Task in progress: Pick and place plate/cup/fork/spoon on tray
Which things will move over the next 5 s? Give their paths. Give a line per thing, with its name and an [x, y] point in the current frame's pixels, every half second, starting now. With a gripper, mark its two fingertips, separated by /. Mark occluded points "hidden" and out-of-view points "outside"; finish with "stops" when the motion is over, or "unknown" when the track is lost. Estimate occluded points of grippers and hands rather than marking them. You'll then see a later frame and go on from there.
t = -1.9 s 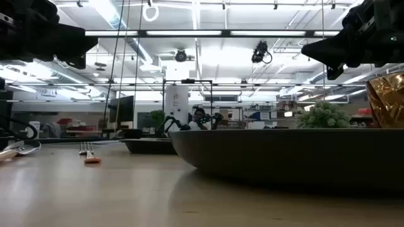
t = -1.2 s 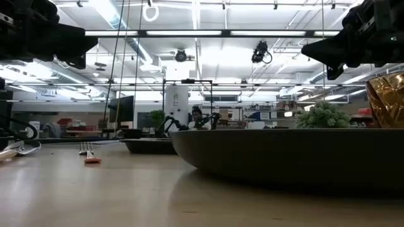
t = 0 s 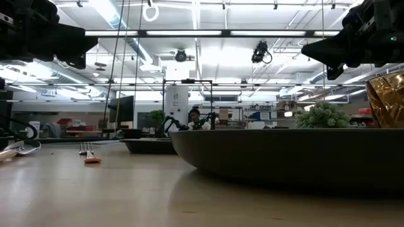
amber textured cup: [399, 119] [399, 119] [399, 119] [399, 119] [399, 119] [399, 119] [399, 119] [391, 112] [384, 105] [376, 98] [344, 106]
robot's right gripper: [303, 51]/[302, 52] [303, 46]/[302, 48] [316, 6]/[314, 9] [330, 47]/[330, 47] [373, 63]/[373, 63] [382, 64]/[371, 69] [394, 88]/[375, 92] [394, 99]/[380, 100] [390, 99]/[389, 99] [353, 78]/[352, 78] [299, 83]/[299, 83]

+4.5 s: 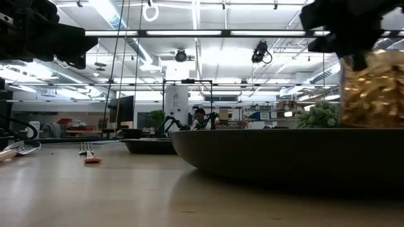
amber textured cup: [376, 98] [344, 106] [313, 114] [281, 122] [279, 127] stops
robot's right gripper: [353, 78]/[352, 78] [299, 83]/[299, 83] [282, 108]/[282, 108] [282, 116]/[282, 116] [281, 116]/[282, 117] [279, 111]/[280, 111] [254, 96]/[255, 98] [259, 107]/[258, 112] [291, 105]/[289, 113] [334, 117]/[334, 124] [347, 128]/[348, 135]

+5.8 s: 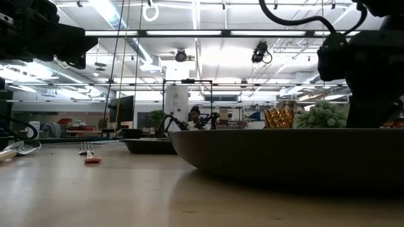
dark round plate: [304, 156] [307, 156] [347, 152] [324, 127] [301, 103] [282, 115] [278, 133] [275, 140] stops
robot's left gripper: [97, 41]/[84, 33] [97, 41]/[84, 33] [97, 41]/[84, 33] [97, 41]/[84, 33] [97, 41]/[84, 33] [97, 41]/[84, 33] [97, 41]/[84, 33] [97, 41]/[84, 33] [97, 35]/[84, 26] outside [96, 2]/outside
robot's right gripper: [349, 134]/[352, 141] [353, 141]/[355, 145] [355, 143]/[355, 144] [351, 141]/[351, 142] [322, 106]/[322, 106] [319, 107]/[320, 107] [321, 126]/[323, 127] [317, 120]/[324, 121] [292, 82]/[294, 85] [293, 66]/[293, 70] [289, 59]/[289, 63]

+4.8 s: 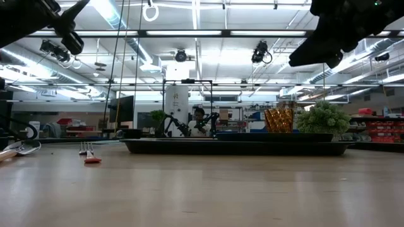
fork with red handle: [90, 154] [90, 154] [90, 154] [90, 154] [90, 154] [90, 154] [90, 154] [90, 154] [40, 136] [102, 132] [166, 130]
robot's left gripper: outside [109, 43]/[106, 25] [87, 77]/[100, 62] [82, 116]/[101, 110] [80, 139]/[104, 139] [76, 136]/[98, 137] [80, 155]/[102, 155] [80, 156]/[88, 157] [52, 136]/[55, 136] [125, 119]/[126, 119] [190, 114]/[190, 113]
robot's right gripper: [292, 60]/[291, 64] [288, 62]/[288, 66] [286, 63]/[286, 66] [299, 70]/[296, 74] [323, 60]/[316, 65] [336, 53]/[327, 59] [347, 41]/[335, 49] [346, 37]/[334, 45] stops

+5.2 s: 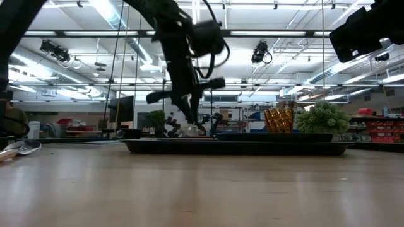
fork with red handle: [192, 130] [193, 143] stops
spoon with wooden handle: [13, 151] [13, 151] [13, 151] [13, 151] [13, 151] [13, 151] [16, 152] [20, 152] [29, 147] [68, 125] [149, 123]
robot's left gripper: [195, 124]/[196, 124] [190, 142]/[194, 142] [183, 131]/[191, 130] [100, 111]/[103, 113] [16, 108]/[16, 108] outside outside/[27, 146] [3, 158]/[23, 159] [12, 154]/[21, 155] [76, 124]/[84, 123] [160, 119]/[165, 117]
robot's right gripper: [345, 35]/[333, 43] [346, 36]/[334, 43] [347, 36]/[334, 44] [347, 38]/[335, 45] [346, 35]/[334, 43] [346, 33]/[334, 41] [346, 33]/[334, 41] [346, 33]/[334, 41] [346, 33]/[334, 41] [345, 28]/[333, 36] [345, 27]/[333, 35]

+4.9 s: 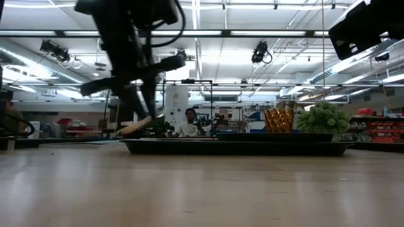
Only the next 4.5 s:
spoon with wooden handle: [143, 122] [170, 124] [170, 142] stops
robot's left gripper: [147, 121]/[153, 120] [172, 122]/[176, 121] [169, 143]/[176, 141] [168, 126]/[179, 124] [175, 94]/[184, 91] [166, 67]/[176, 63] [185, 25]/[193, 19] outside outside outside
robot's right gripper: [345, 27]/[333, 35] [345, 27]/[333, 35] [345, 26]/[332, 35] [352, 43]/[340, 51] [328, 43]/[324, 46] [335, 62]/[335, 62] [332, 63]/[331, 63] stops

